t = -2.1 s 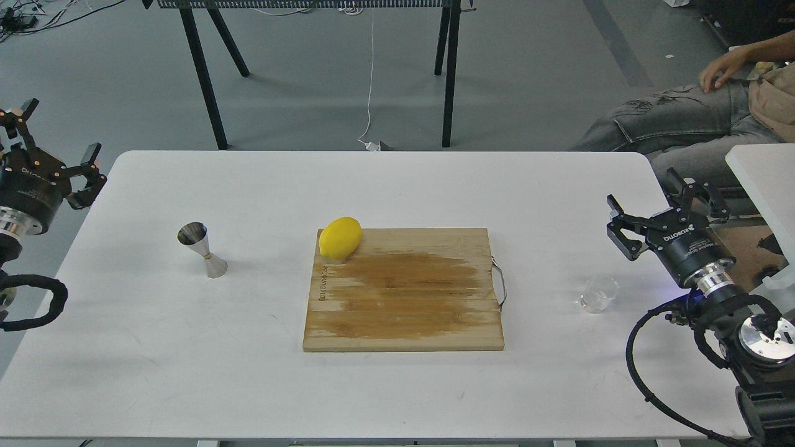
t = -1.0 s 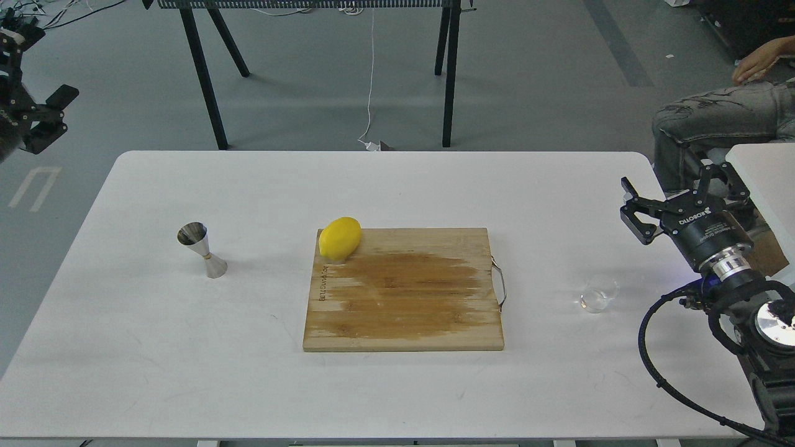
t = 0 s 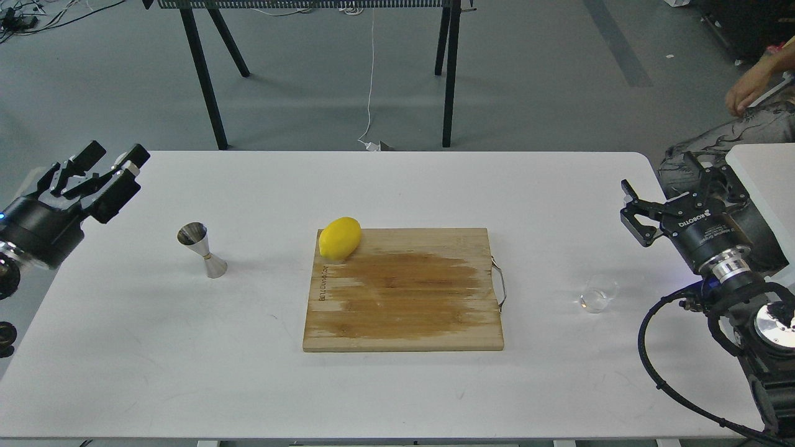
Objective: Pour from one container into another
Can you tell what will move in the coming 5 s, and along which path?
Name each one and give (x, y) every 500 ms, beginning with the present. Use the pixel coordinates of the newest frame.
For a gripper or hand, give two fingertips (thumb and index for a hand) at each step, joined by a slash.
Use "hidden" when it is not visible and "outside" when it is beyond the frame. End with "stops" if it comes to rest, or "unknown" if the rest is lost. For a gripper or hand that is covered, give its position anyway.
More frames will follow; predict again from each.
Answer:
steel jigger: (201, 250) (201, 250) (201, 250) (201, 250) (201, 250) (199, 248) (195, 244) (197, 182) (283, 186) (376, 216) (428, 240)
person's hand: (749, 107)/(735, 115) (723, 122)/(712, 125) (680, 130)/(670, 133) (672, 138)/(656, 145) (695, 147)/(668, 149) (697, 151)/(669, 153) (694, 155)/(668, 155) (694, 156)/(667, 155) (690, 159)/(666, 156) (687, 162)/(665, 156) (684, 166)/(664, 157)
robot's left gripper: (150, 156)/(108, 150) (198, 236)/(159, 228) (202, 272)/(161, 269) (210, 263)/(170, 263) (227, 254)/(187, 255) (233, 243)/(201, 245) (212, 243)/(210, 243) (218, 188)/(214, 188) (336, 57)/(331, 56) (477, 191)/(473, 188) (449, 245)/(445, 241)
robot's right gripper: (686, 155)/(628, 180) (687, 156)/(629, 181) (689, 154)/(631, 179) (692, 153)/(633, 178) (694, 152)/(636, 178) (698, 150)/(639, 175) (700, 149)/(640, 174) (700, 150)/(641, 175) (711, 142)/(650, 169) (707, 137)/(647, 164) (709, 135)/(648, 163)

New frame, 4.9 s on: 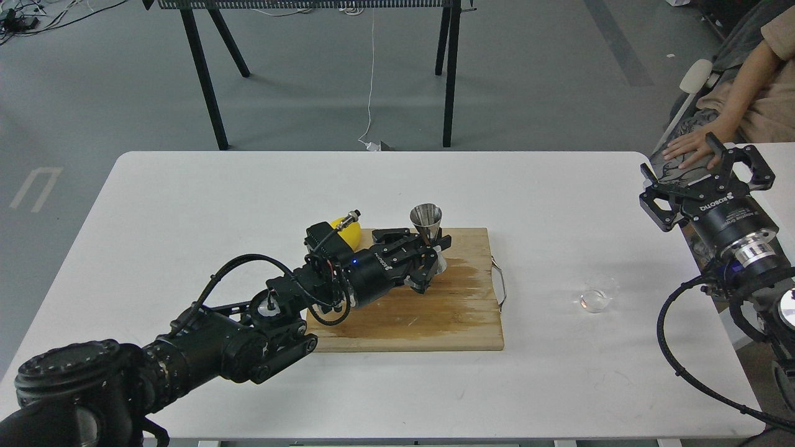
steel jigger: (430, 238) (416, 255) (408, 270) (409, 278) stops
person's hand: (684, 165)/(665, 156) (684, 170)/(662, 163) (680, 180)/(660, 168) (681, 181)/(661, 170) (681, 181)/(662, 170) (681, 181)/(662, 170) (681, 181)/(662, 170) (681, 181)/(662, 170) (681, 181)/(662, 170) (690, 179)/(663, 171) (700, 177)/(663, 171)
robot's left gripper: (450, 244)/(447, 240) (437, 262)/(433, 258) (430, 283)/(420, 273) (434, 289)/(411, 267) (437, 293)/(409, 268) (435, 302)/(407, 278) (424, 304)/(395, 280) (411, 312)/(383, 289) (290, 232)/(263, 237) (203, 145)/(204, 180) (129, 120)/(155, 163)
robot's right gripper: (709, 135)/(648, 163) (710, 135)/(649, 163) (709, 136)/(648, 163) (709, 136)/(648, 164) (709, 136)/(648, 164) (707, 137)/(646, 164) (706, 136)/(646, 164) (706, 136)/(645, 164) (704, 137)/(644, 165) (677, 142)/(621, 172) (663, 140)/(607, 170)

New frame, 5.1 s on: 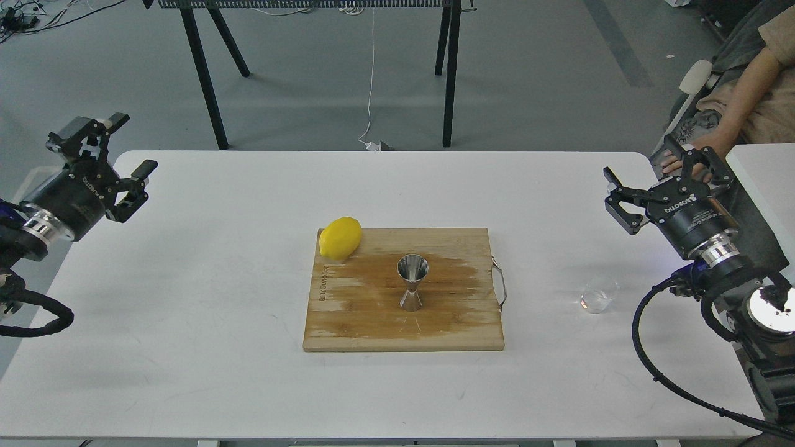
small clear glass cup: (598, 294) (598, 294) (598, 294) (598, 294) (598, 294) (598, 294) (598, 294) (598, 290) (577, 248) (519, 168) (460, 189)
person's hand: (702, 176)/(663, 171) (705, 178)/(669, 174) (704, 178)/(679, 181) stops
robot's left gripper: (131, 124)/(156, 166) (157, 148)/(179, 188) (162, 160)/(184, 199) (167, 165)/(188, 204) (167, 173)/(188, 213) (166, 174)/(187, 214) (165, 175)/(186, 215) (164, 177)/(185, 217) (165, 177)/(186, 217) (171, 178)/(191, 218) (181, 179)/(201, 218)
robot's right gripper: (675, 135)/(617, 162) (741, 172)/(680, 182) (713, 270)/(660, 278) (670, 307)/(622, 318) (645, 302)/(598, 315) (631, 291)/(586, 303) (616, 289)/(583, 298) (605, 288)/(586, 293) (597, 258)/(579, 265) (521, 147)/(506, 165) (449, 169)/(443, 191)

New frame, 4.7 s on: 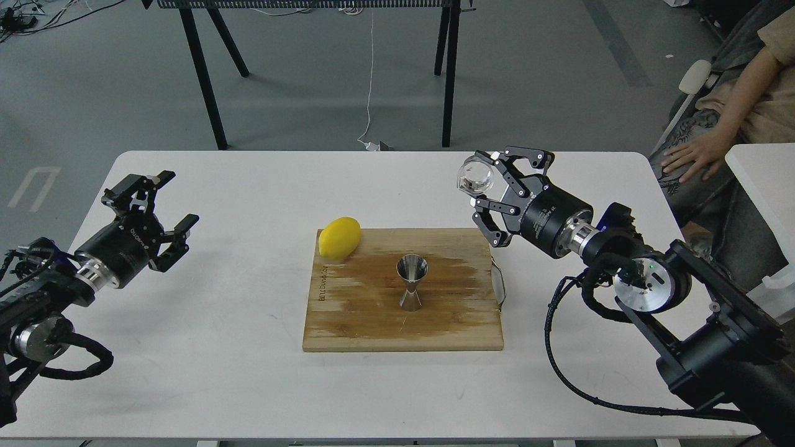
small clear glass cup: (476, 176) (445, 202) (429, 222) (424, 234) (418, 243) (413, 249) (411, 251) (410, 249) (412, 244) stops
person's hand: (704, 178)/(679, 181) (704, 178)/(679, 181) (704, 178)/(679, 181) (704, 178)/(679, 181) (704, 178)/(679, 181) (691, 197)/(673, 201) (698, 224)/(682, 228) (709, 239)/(694, 243) stops
robot's right gripper: (476, 156)/(466, 178) (434, 182)/(430, 204) (424, 202)/(423, 222) (418, 215)/(419, 235) (410, 221)/(413, 240) (406, 224)/(410, 242) (403, 229)/(409, 245) (403, 229)/(410, 245) (406, 227)/(413, 242) stops

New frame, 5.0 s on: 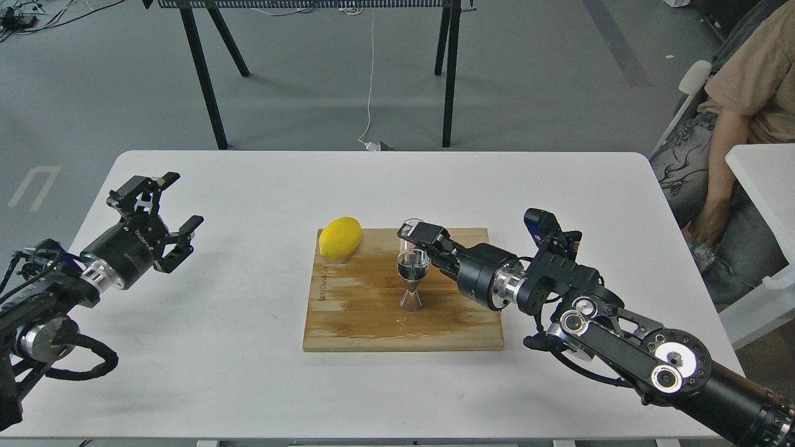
small clear glass cup: (414, 243) (411, 240) (409, 241) (409, 241) (410, 223) (469, 179) (583, 223) (603, 264) (594, 288) (591, 290) (589, 292)
person's hand: (713, 242)/(698, 247) (713, 240)/(697, 245) (714, 240)/(697, 245) (714, 240)/(697, 245) (716, 240)/(699, 246) (724, 229)/(709, 236) outside outside outside outside (741, 237)/(724, 245)
robot's right gripper: (404, 229)/(414, 241) (401, 225)/(412, 237) (397, 229)/(409, 238) (398, 229)/(411, 237) (399, 213)/(410, 224) (474, 144)/(461, 163) (612, 227)/(593, 229) (611, 266)/(592, 267) (601, 285)/(577, 288) (608, 288)/(567, 293) (612, 290)/(566, 296)

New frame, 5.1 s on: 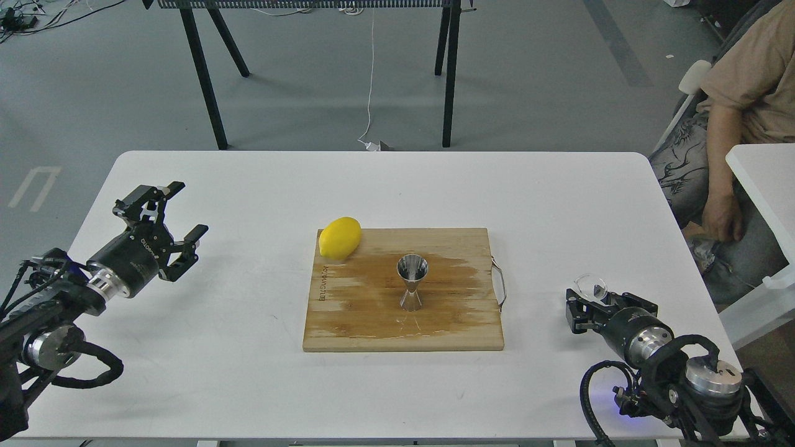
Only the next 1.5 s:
robot's right gripper: (612, 290)/(566, 296) (612, 290)/(566, 295) (613, 289)/(566, 295) (632, 254)/(584, 269)

